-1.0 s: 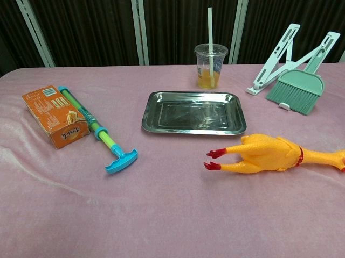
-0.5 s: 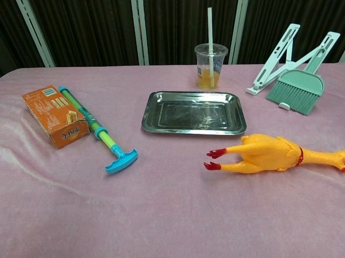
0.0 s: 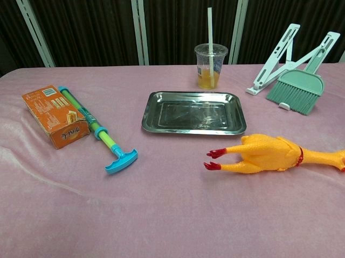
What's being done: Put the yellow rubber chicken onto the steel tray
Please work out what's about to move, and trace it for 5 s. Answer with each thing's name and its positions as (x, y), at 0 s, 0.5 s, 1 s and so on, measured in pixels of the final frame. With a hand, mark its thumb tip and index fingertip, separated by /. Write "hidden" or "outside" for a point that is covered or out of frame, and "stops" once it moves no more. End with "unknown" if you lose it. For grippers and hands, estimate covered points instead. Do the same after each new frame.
yellow rubber chicken: (278, 154) (278, 154) (278, 154) (278, 154) (278, 154) (274, 144) (272, 140) (258, 123) (243, 105) (236, 103) (235, 101)
left robot hand: outside outside outside outside outside outside outside (67, 120)/(86, 55) (162, 124)/(176, 55) (200, 124)/(210, 61) (209, 114)/(218, 73)
right robot hand: outside outside (344, 151)/(316, 114) (330, 166)/(306, 137) (318, 167)/(305, 148) (313, 155)/(310, 141) (320, 145)/(314, 130) (306, 129)/(301, 112) (291, 112)/(287, 94) (286, 111)/(281, 92) (286, 113)/(280, 92)

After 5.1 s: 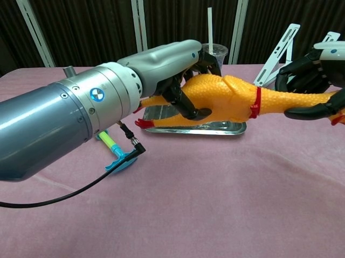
yellow rubber chicken: (234, 100) (234, 101) (235, 104) (236, 105) (238, 105) (242, 104) (252, 101) (247, 94) (219, 89) (198, 94) (199, 96)
left robot hand: (210, 112)/(219, 76) (211, 108)/(220, 74) (205, 123)/(219, 63) (209, 120)/(220, 76) (214, 115)/(222, 79) (216, 114)/(220, 65) (201, 107)/(201, 35) (134, 92)/(138, 16) (44, 90)/(51, 15) (28, 95)/(36, 28) (26, 101)/(33, 35)
right robot hand: (286, 113)/(280, 91) (284, 118)/(279, 96) (285, 116)/(281, 96) (285, 118)/(280, 97) (285, 122)/(280, 100) (290, 120)/(285, 98) (300, 115)/(295, 94) (288, 106)/(285, 87) (249, 98)/(249, 82) (223, 100)/(224, 87) (223, 102)/(225, 90)

